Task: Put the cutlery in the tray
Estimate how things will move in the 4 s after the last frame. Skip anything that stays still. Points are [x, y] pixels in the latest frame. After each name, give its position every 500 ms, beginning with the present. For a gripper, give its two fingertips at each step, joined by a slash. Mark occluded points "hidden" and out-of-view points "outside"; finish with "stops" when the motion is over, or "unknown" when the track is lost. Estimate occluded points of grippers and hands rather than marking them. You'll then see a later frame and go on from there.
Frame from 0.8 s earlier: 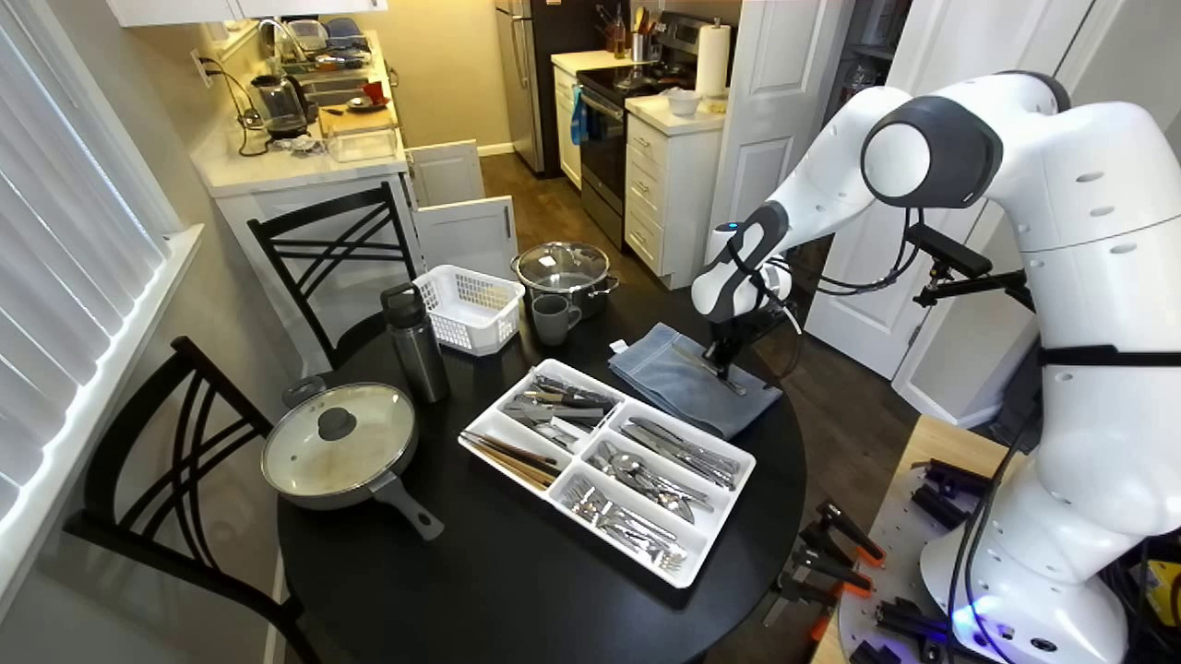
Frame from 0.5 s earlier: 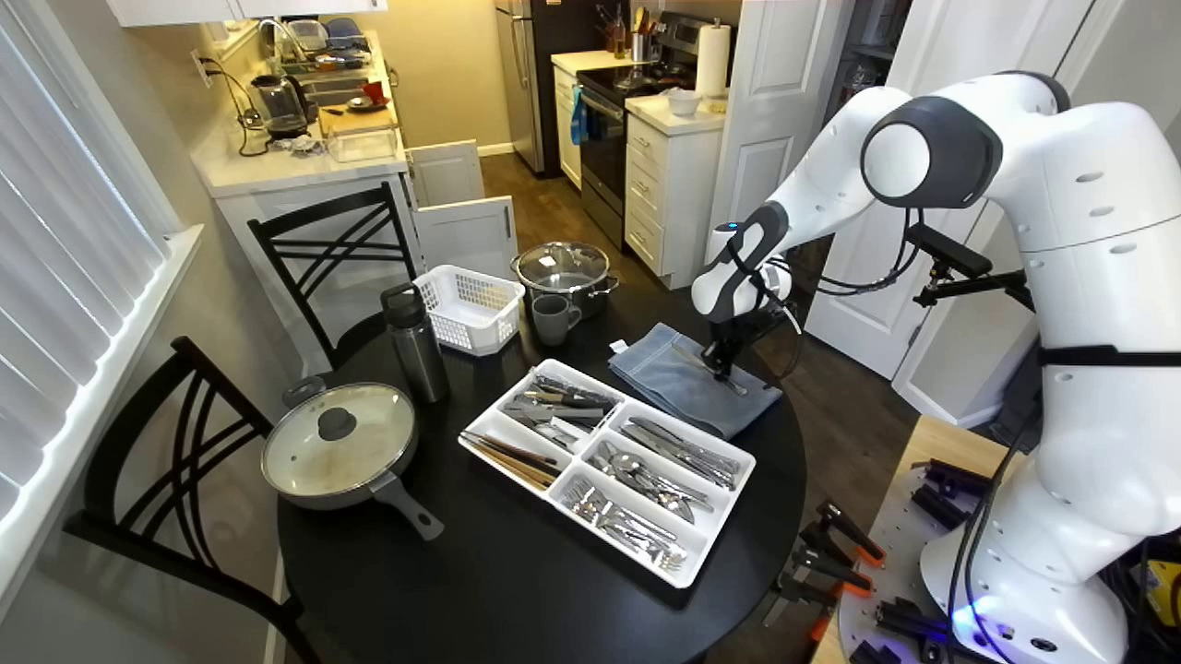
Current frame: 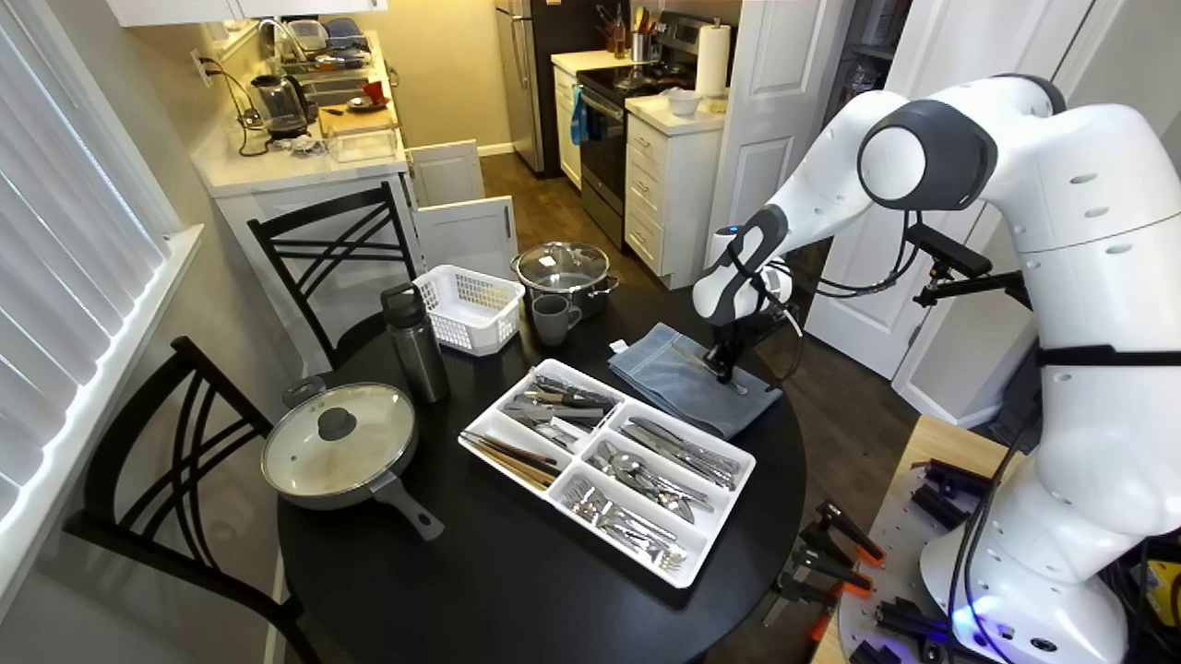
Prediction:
silver table knife: [710, 369] [710, 369] [695, 378] [679, 388] [678, 410] [690, 431] [689, 442] stops
gripper: [728, 378]/[723, 382] [727, 379]/[724, 381] [721, 360]/[718, 362] [695, 381]/[692, 384] [691, 417]/[688, 420] [711, 438]/[709, 441] [714, 434]/[708, 443] [716, 422]/[703, 441] [716, 421]/[703, 441]

